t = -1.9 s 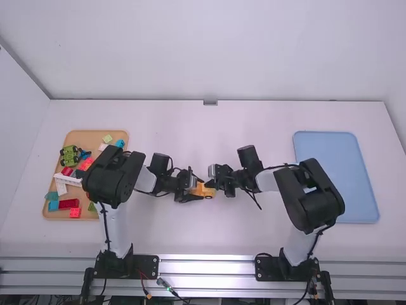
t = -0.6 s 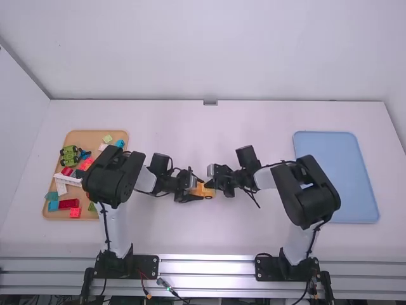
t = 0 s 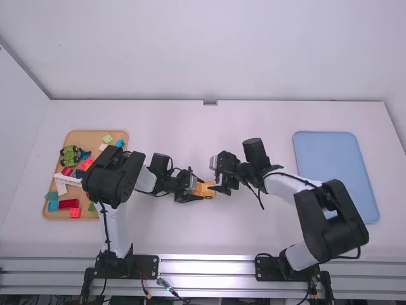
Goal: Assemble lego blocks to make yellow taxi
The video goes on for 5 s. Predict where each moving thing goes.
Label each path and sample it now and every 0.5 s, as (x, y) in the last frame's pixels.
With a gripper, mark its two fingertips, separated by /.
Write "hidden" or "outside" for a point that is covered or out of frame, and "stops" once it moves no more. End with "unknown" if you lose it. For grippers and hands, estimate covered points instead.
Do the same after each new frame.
robot's left gripper: (204, 183)/(203, 198) (203, 176)/(203, 200) (194, 174)/(198, 196) (155, 161)/(175, 177) (103, 175)/(132, 166) (87, 179)/(110, 166) (100, 176)/(114, 169) (98, 176)/(112, 169) (99, 180)/(112, 174) stops
robot's right gripper: (208, 187)/(211, 161) (212, 185)/(218, 160) (213, 185)/(218, 160) (213, 184)/(219, 159) (213, 183)/(219, 158) (218, 180)/(223, 155) (221, 179)/(226, 153) stops

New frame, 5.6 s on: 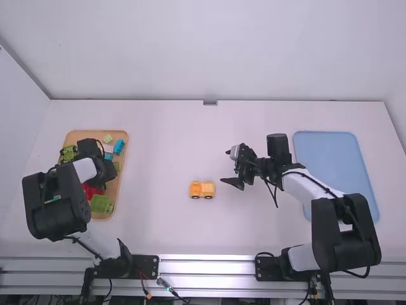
robot's left gripper: (103, 178)/(109, 175) (97, 177)/(104, 173) (144, 171)/(150, 174) (177, 185)/(178, 192) (176, 189)/(176, 196) (180, 176)/(179, 198) (177, 180)/(177, 204) (177, 168)/(180, 193) (174, 162)/(176, 187) (178, 163)/(180, 189) (177, 166)/(180, 191)
robot's right gripper: (221, 179)/(226, 153) (221, 179)/(226, 153) (221, 179)/(225, 154) (228, 181)/(233, 156) (229, 182)/(233, 157) (229, 182)/(233, 157) (229, 182)/(233, 157) (229, 182)/(233, 156) (229, 182)/(233, 157) (229, 182)/(233, 157) (223, 187)/(225, 160)

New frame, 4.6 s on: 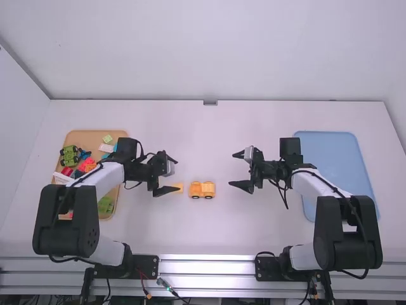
robot's left gripper: (178, 163)/(180, 189) (177, 166)/(181, 191) (178, 174)/(181, 196) (181, 173)/(182, 195) (182, 182)/(181, 196) (181, 185)/(181, 194) (181, 185)/(181, 195) (181, 185)/(181, 195) (181, 188)/(181, 195) (182, 182)/(182, 189) (180, 173)/(181, 180)
robot's right gripper: (229, 182)/(232, 156) (221, 189)/(222, 162) (217, 194)/(217, 166) (217, 198)/(218, 171) (217, 198)/(219, 170) (217, 198)/(219, 171) (217, 198)/(219, 171) (217, 198)/(219, 171) (217, 198)/(219, 171) (217, 198)/(219, 171) (213, 199)/(215, 172)

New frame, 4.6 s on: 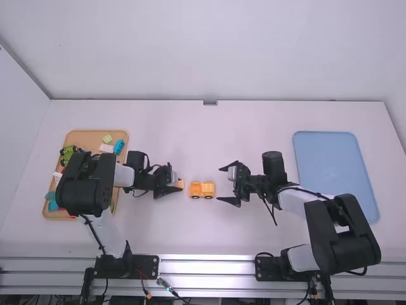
small yellow lego brick: (179, 184) (184, 182) (189, 181) (191, 182) (191, 182) (191, 182) (191, 182) (191, 183) (192, 185) (194, 187) (196, 188)
robot's left gripper: (182, 181)/(182, 189) (180, 171)/(182, 178) (193, 178)/(193, 185) (194, 179)/(194, 186) (194, 179)/(194, 187) (194, 179)/(194, 187) (194, 179)/(194, 187) (194, 181)/(194, 188) (194, 182)/(194, 189) (198, 185)/(198, 192) (200, 185)/(199, 192)
robot's right gripper: (217, 197)/(219, 170) (213, 200)/(214, 174) (211, 200)/(211, 176) (207, 205)/(210, 180) (201, 198)/(202, 174) (199, 202)/(203, 179) (199, 200)/(204, 177) (198, 201)/(201, 178) (199, 198)/(203, 176) (201, 197)/(202, 182) (205, 196)/(206, 183)

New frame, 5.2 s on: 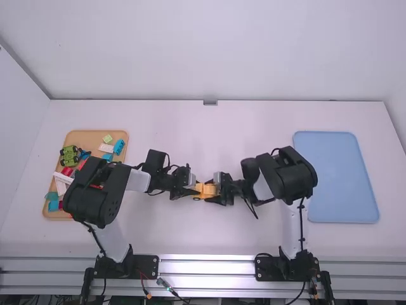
robot's left gripper: (200, 185)/(200, 192) (201, 186)/(201, 193) (201, 185)/(201, 192) (203, 177)/(202, 199) (196, 172)/(197, 187) (202, 187)/(202, 187) (202, 188)/(202, 188) (201, 191)/(201, 191) (201, 190)/(201, 190) (198, 178)/(198, 178) (184, 146)/(194, 170)

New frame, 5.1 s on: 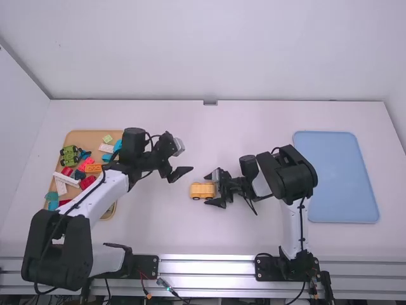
robot's left gripper: (182, 145)/(192, 168) (166, 140)/(185, 155) (147, 154)/(171, 155) (127, 166)/(150, 154) (91, 157)/(105, 135) (93, 166)/(101, 146) (92, 173)/(98, 153) (94, 172)/(100, 154) (96, 177)/(101, 161) (97, 174)/(100, 164) (97, 173)/(99, 165)
robot's right gripper: (205, 202)/(205, 179) (215, 199)/(220, 176) (221, 188)/(231, 164) (226, 179)/(238, 156) stops

